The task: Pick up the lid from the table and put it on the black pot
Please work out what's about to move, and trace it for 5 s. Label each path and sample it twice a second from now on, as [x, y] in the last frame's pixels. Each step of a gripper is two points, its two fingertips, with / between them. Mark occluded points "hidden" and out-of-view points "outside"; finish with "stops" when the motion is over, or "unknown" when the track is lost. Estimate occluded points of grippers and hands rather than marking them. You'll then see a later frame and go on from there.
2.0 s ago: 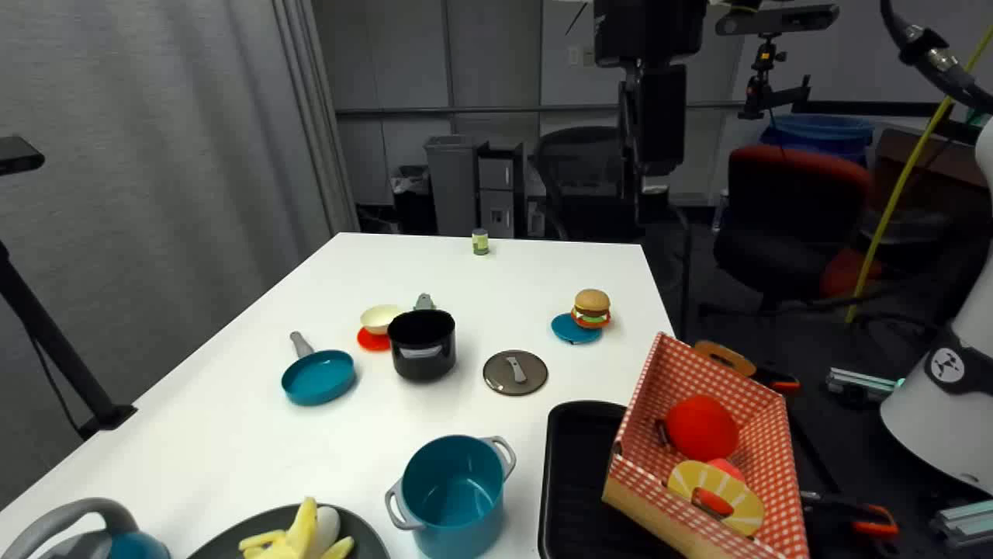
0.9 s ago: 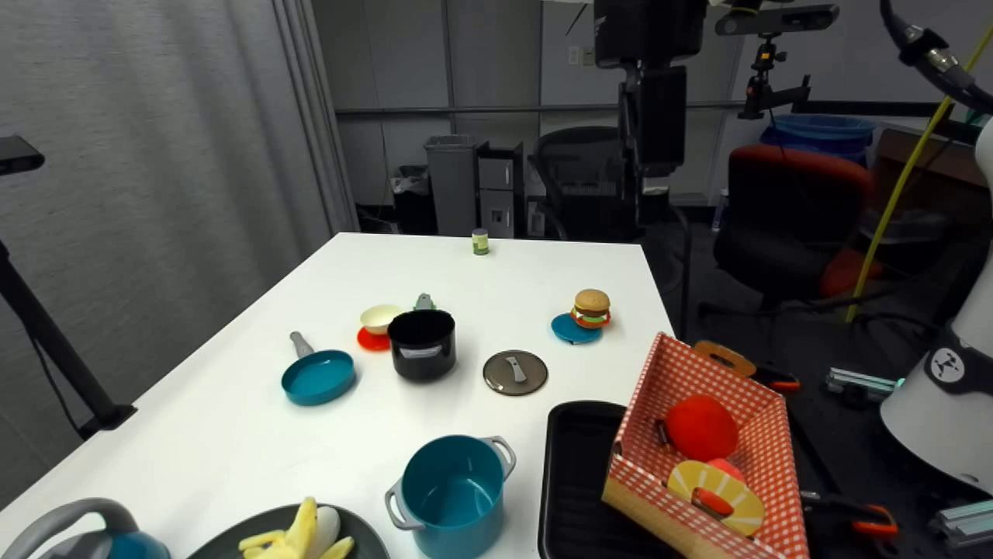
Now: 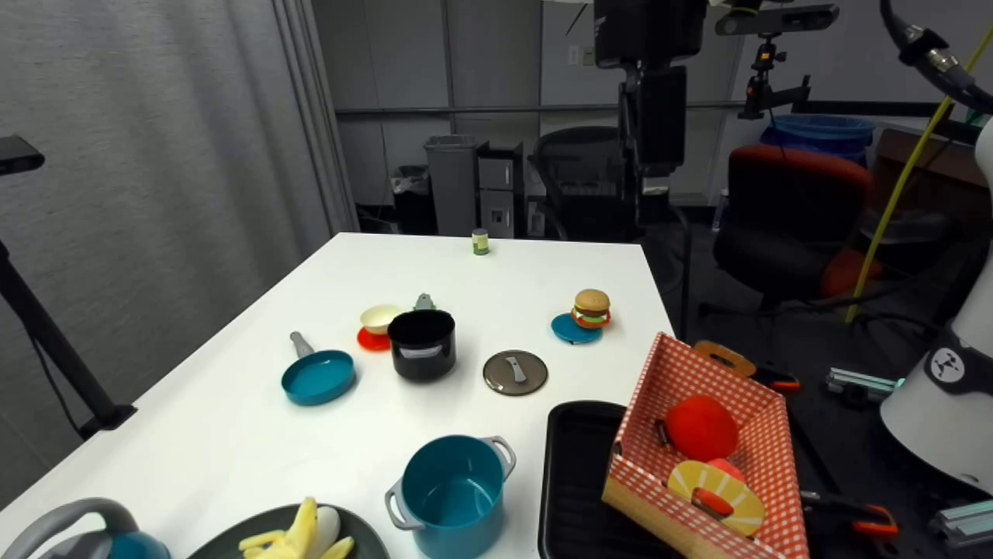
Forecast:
gripper: [634, 198]/[649, 222] [635, 199]/[649, 223] [637, 201]/[650, 226] [636, 199]/[638, 226] [580, 201]/[560, 228] [557, 225]/[531, 251] [531, 281]/[500, 314] [509, 303]/[465, 331] [500, 302]/[448, 324] [496, 302]/[444, 323] [515, 266]/[461, 281]

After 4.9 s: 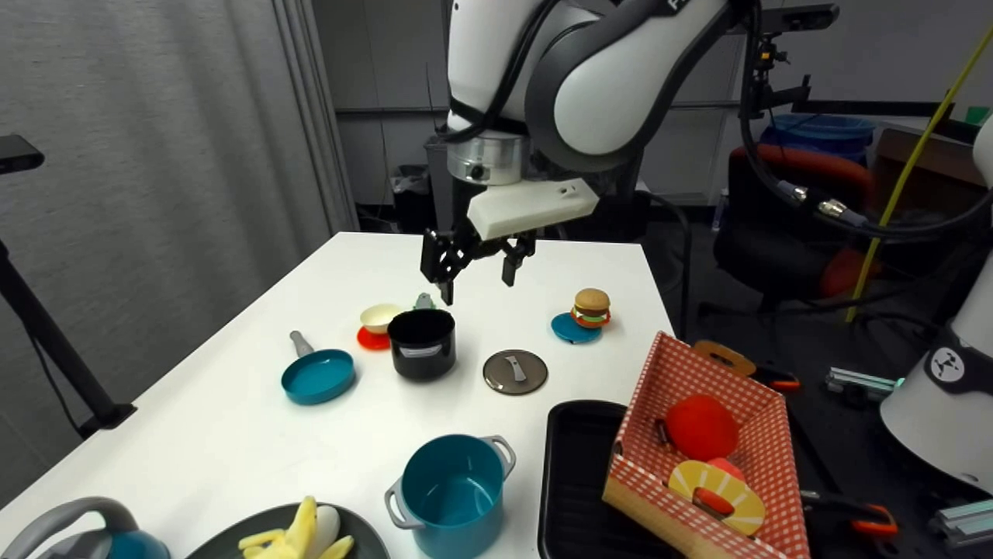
gripper: [505, 283]/[449, 300] [531, 258]/[480, 272] [546, 286]/[496, 303] [546, 296]/[498, 314] [535, 293]/[489, 310] [537, 294]/[490, 312] [550, 299]/[506, 321] [554, 300]/[513, 325] [538, 317]/[501, 343] [545, 318]/[509, 344] [566, 329]/[534, 357]

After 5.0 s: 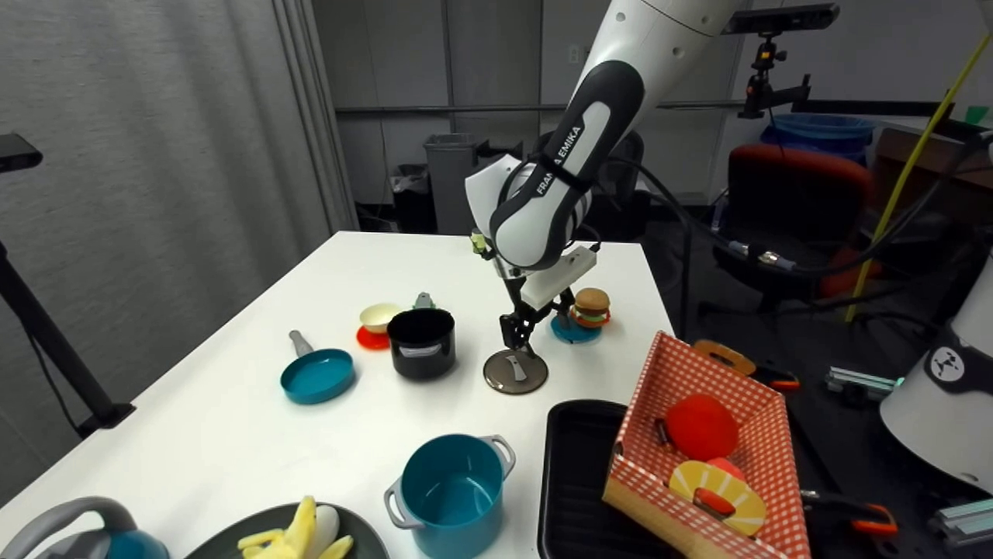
gripper: [566, 329]/[534, 357] [563, 328]/[534, 357] [558, 326]/[529, 355] [554, 323]/[526, 352] [549, 319]/[521, 348] [547, 321]/[522, 351] [548, 308]/[523, 338] [547, 298]/[523, 329] [540, 287]/[518, 319] stops

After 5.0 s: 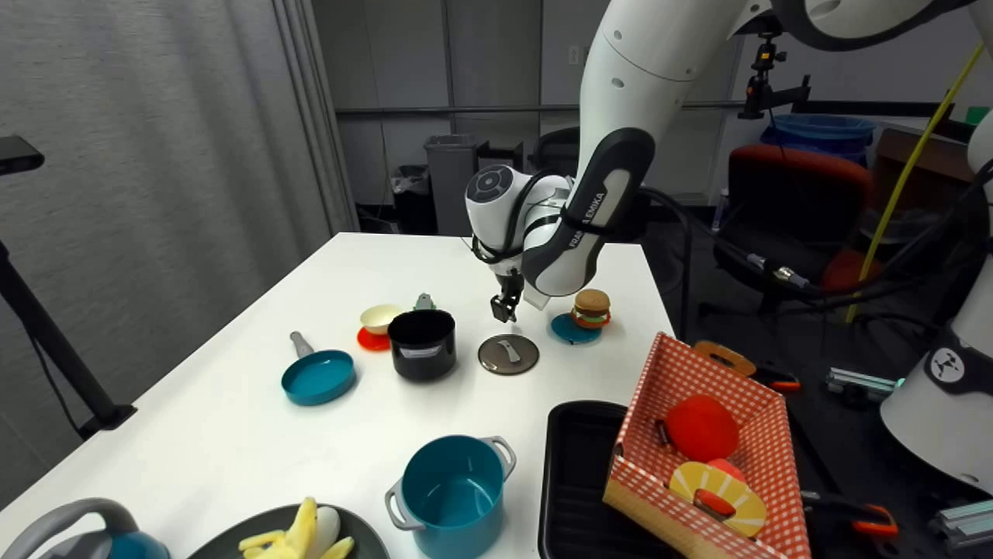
gripper: [534, 286]/[512, 318] [523, 283]/[501, 314] [513, 283]/[490, 313] [496, 237]/[468, 267] [522, 204]/[489, 234] [532, 272]/[501, 305] [526, 292]/[495, 324] [526, 304]/[497, 335] [528, 313]/[500, 345] stops

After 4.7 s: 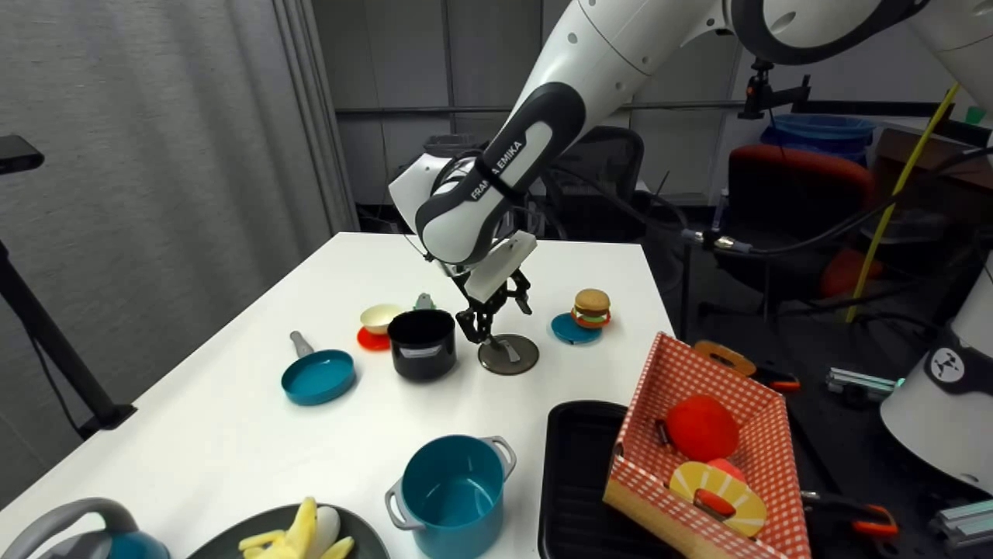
dark round pot lid: [509, 354] [512, 353] [516, 352] [518, 351] [515, 351] [502, 341] [496, 335] [496, 312] [497, 274] [498, 250] [486, 290]
gripper: [527, 313]/[499, 346] [531, 322]/[503, 356] [526, 340]/[513, 356] [523, 343]/[518, 349] [520, 342]/[515, 348] [507, 334]/[501, 340] [500, 328]/[495, 333] [500, 312]/[495, 318] [507, 231]/[502, 237] [496, 236]/[492, 243] [488, 277]/[486, 285]

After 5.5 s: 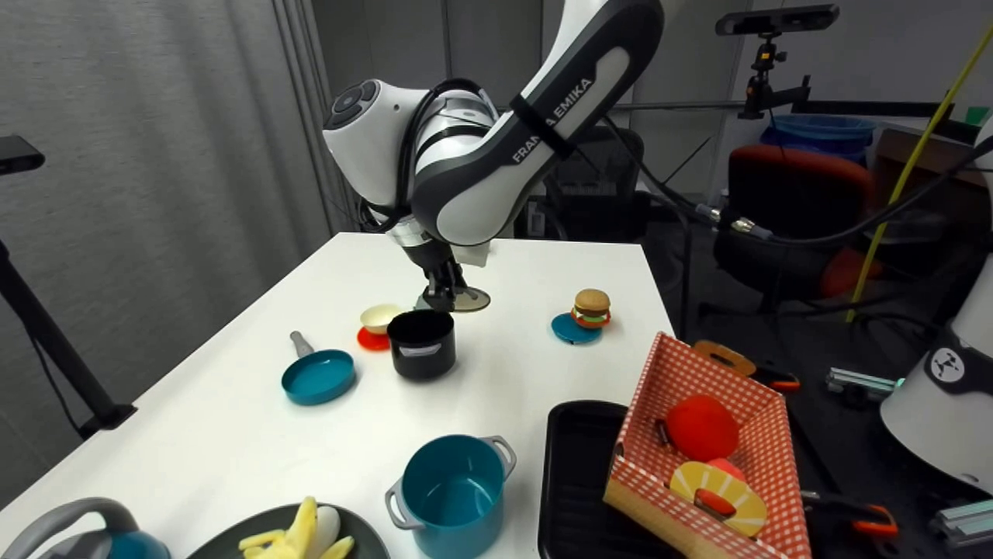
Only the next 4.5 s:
dark round pot lid: [458, 298] [441, 307] [426, 315] [419, 315] stops
gripper: [461, 286]/[459, 294] [441, 295]/[439, 303] [429, 305]/[428, 313] [420, 303]/[419, 318] [415, 286]/[414, 327] [415, 277]/[413, 321] [420, 243]/[416, 286] [459, 198]/[455, 240] [522, 196]/[518, 235] [556, 201]/[557, 236]

